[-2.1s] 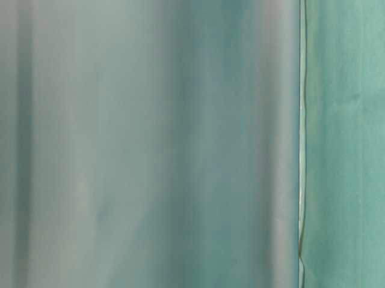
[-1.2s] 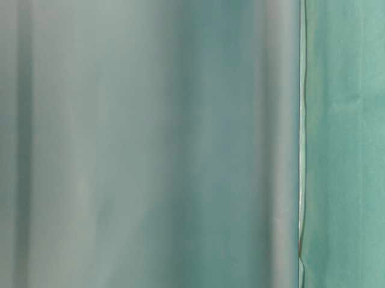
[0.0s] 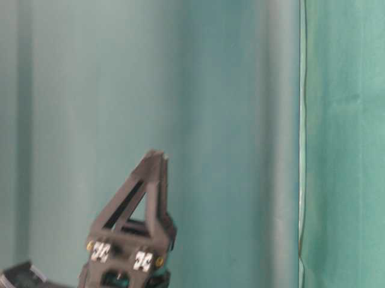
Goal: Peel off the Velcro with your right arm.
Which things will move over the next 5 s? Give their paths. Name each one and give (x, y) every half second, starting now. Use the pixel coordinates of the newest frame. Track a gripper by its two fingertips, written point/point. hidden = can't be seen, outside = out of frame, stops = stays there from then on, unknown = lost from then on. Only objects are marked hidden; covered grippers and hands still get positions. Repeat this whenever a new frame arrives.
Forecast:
black Velcro strap bundle: hidden hidden hidden hidden hidden hidden hidden hidden (292, 112) (248, 120) (203, 128)
left gripper: (156, 151)/(165, 156) (211, 140)/(211, 139) (276, 130)/(270, 124) (348, 123)/(342, 118) (383, 121)/(378, 116) outside outside outside (300, 116)/(296, 112) (252, 119)/(254, 120) (204, 123)/(212, 127)

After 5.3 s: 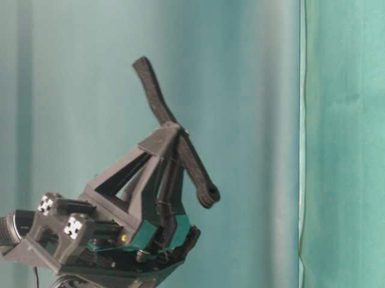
black Velcro strap bundle: (175, 133) (173, 133) (173, 134) (173, 134) (172, 134) (172, 135) (172, 137) (170, 137) (168, 137) stops
left gripper: (174, 125)/(186, 132) (171, 126)/(184, 132) (170, 126)/(184, 132) (171, 127)/(184, 133) (170, 126)/(183, 132) (169, 126)/(183, 132) (168, 125)/(181, 131) (166, 125)/(179, 131) stops
right gripper: outside (113, 2)/(146, 0) (120, 20)/(154, 10) (131, 49)/(166, 27) (137, 59)/(174, 37) (140, 65)/(180, 42) (142, 69)/(184, 46) (142, 73)/(185, 50) (138, 76)/(181, 53) (135, 79)/(177, 56) (130, 83)/(170, 60)

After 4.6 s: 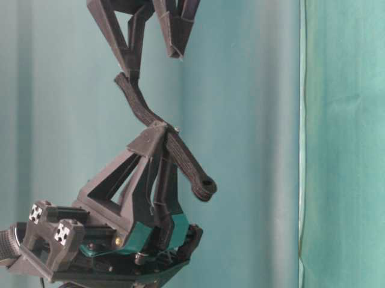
black Velcro strap bundle: (165, 136) (165, 136) (167, 136) (169, 136) (170, 136) (171, 137) (173, 138) (176, 140) (180, 138) (183, 137) (185, 135)
left gripper: (162, 123)/(176, 129) (164, 124)/(178, 131) (166, 125)/(179, 131) (170, 127)/(183, 133) (170, 127)/(183, 133) (169, 127)/(183, 133) (169, 126)/(182, 133) (169, 126)/(182, 133) (172, 127)/(185, 134) (174, 128)/(187, 135) (175, 129)/(188, 135)
right gripper: (134, 79)/(176, 56) (129, 85)/(168, 61) (136, 77)/(150, 69) (137, 77)/(143, 73) (136, 77)/(141, 74) (145, 81)/(152, 79) (157, 96)/(165, 94) (173, 121)/(183, 118) (194, 121)/(203, 118) (214, 121)/(224, 118) (230, 114)/(240, 112)

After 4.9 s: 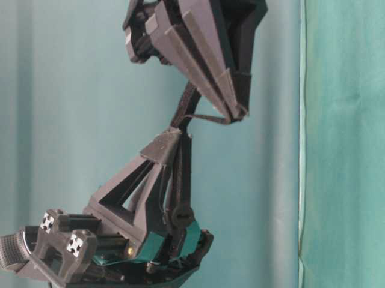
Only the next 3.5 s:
black Velcro strap bundle: (185, 136) (182, 131) (179, 127) (169, 128) (177, 138) (182, 157) (187, 175) (190, 187)
left gripper: (176, 129)/(189, 136) (172, 128)/(185, 134) (168, 126)/(181, 132) (163, 127)/(176, 133) (172, 139)/(183, 144) (178, 159)/(187, 163) (184, 179)/(191, 181) (188, 191)/(194, 193)
right gripper: (230, 121)/(240, 118) (229, 91)/(239, 89) (226, 71)/(236, 69) (238, 50)/(273, 16) (220, 34)/(259, 0) (201, 21)/(240, 0) (183, 8)/(222, 0) (172, 0)/(211, 0)

